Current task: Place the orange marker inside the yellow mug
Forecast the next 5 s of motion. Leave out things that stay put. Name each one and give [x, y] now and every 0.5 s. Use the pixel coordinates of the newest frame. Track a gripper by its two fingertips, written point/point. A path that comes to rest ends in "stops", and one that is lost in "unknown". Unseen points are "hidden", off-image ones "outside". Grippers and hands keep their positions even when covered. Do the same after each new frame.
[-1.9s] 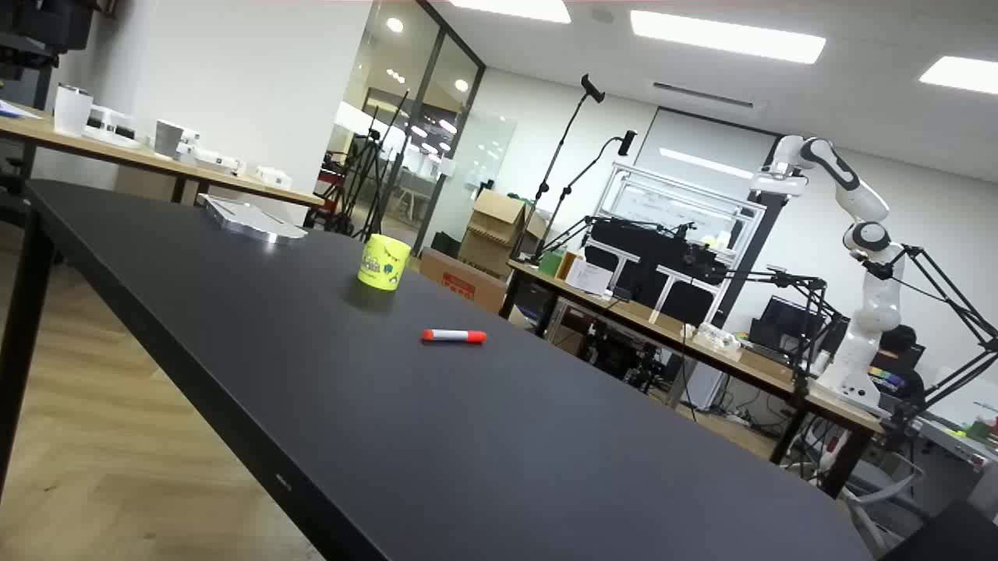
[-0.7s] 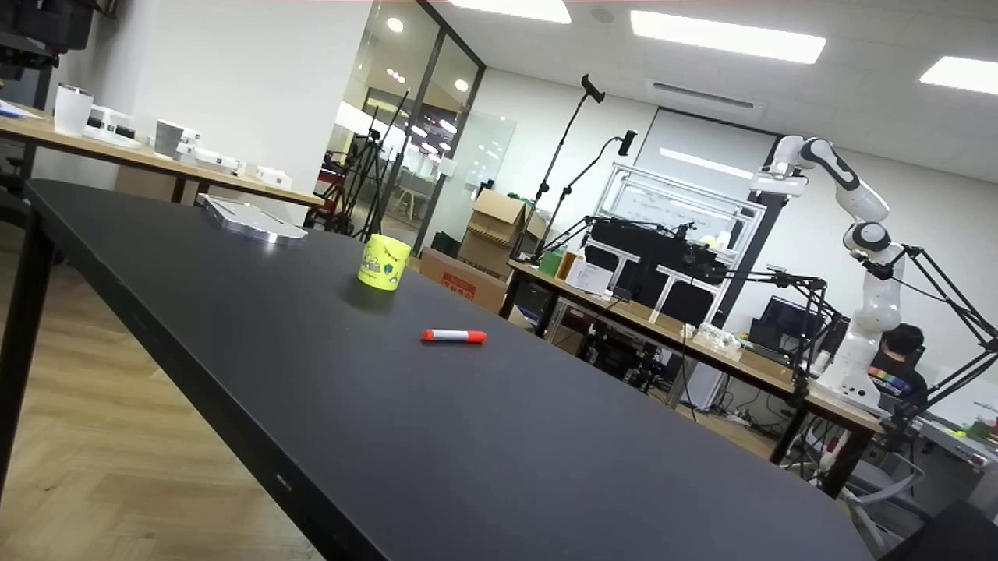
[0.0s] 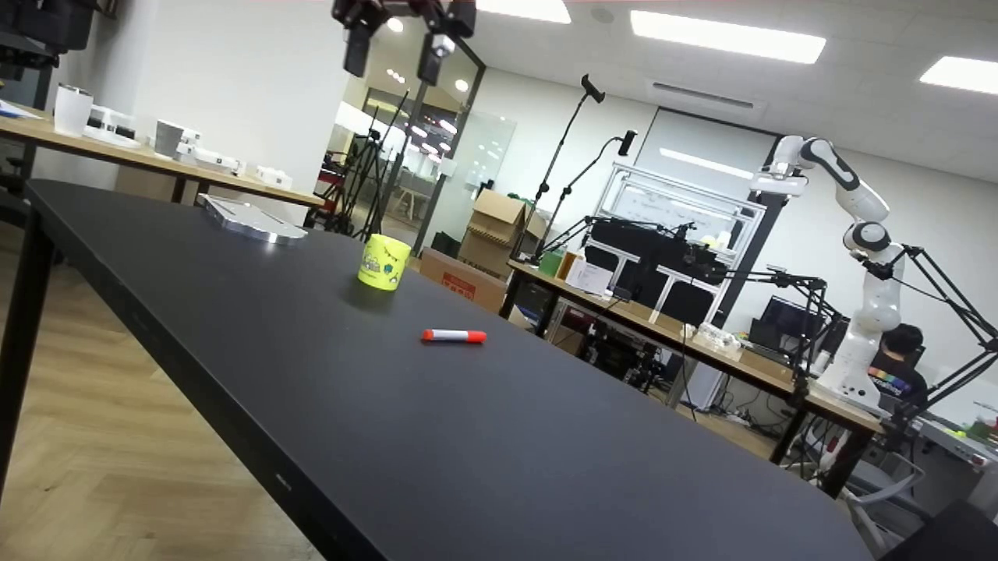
gripper: [430, 82]/[363, 74] [506, 126]/[461, 112] [507, 142]/[469, 128] [507, 142]/[469, 128] [515, 144]/[476, 130] [541, 165]/[503, 151] [550, 208]/[515, 192] [525, 249]/[493, 231] [505, 279]/[475, 258] [487, 296]/[458, 273] [486, 298]/[456, 276]

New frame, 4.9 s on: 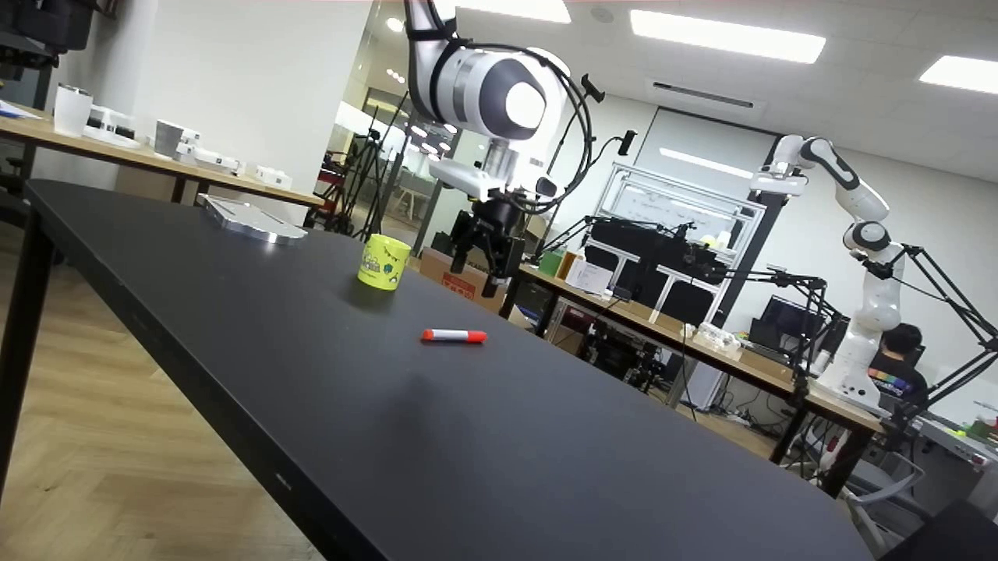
orange marker: [454, 335] [454, 335] [454, 335] [457, 338] [454, 331] [452, 317] [445, 287] [433, 258] [421, 234] [409, 209] [400, 220]
gripper: [487, 296]/[458, 273] [469, 319]/[442, 295] [457, 343]/[432, 319] [455, 349]/[444, 338] [443, 341]/[439, 336] [435, 316]/[434, 311] [429, 281]/[430, 278] [418, 248]/[419, 244] [410, 210]/[412, 207] [397, 199]/[399, 195] [381, 196]/[383, 192]

